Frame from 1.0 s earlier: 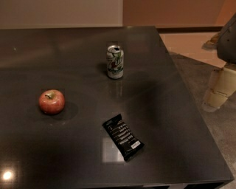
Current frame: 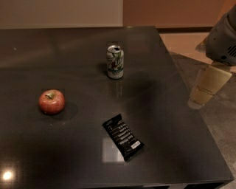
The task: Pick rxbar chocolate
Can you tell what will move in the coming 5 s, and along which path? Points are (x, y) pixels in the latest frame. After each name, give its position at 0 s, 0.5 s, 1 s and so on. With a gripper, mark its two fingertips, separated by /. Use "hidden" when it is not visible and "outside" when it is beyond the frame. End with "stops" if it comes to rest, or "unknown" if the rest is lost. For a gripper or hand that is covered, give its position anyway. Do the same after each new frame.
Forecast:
robot gripper: (194, 106)/(197, 49) (172, 108)/(177, 52) (157, 114)/(160, 59) (144, 122)/(144, 68) (131, 131)/(128, 77) (127, 140)/(122, 85) (127, 148)/(118, 92) (127, 154)/(116, 97) (128, 158)/(115, 101) (128, 158)/(115, 107) (125, 154)/(116, 114)

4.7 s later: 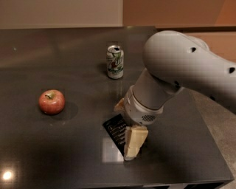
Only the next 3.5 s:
black chocolate RXBAR: (123, 137) (123, 137) (123, 137) (123, 135) (127, 128) (131, 120) (133, 110) (135, 103)
robot gripper: (128, 158)/(115, 109) (124, 153)/(116, 117) (123, 150)/(117, 119) (123, 148)/(117, 121) (124, 137)/(120, 124) (125, 125)/(123, 122) (126, 114)/(124, 111) (127, 106)/(125, 103)

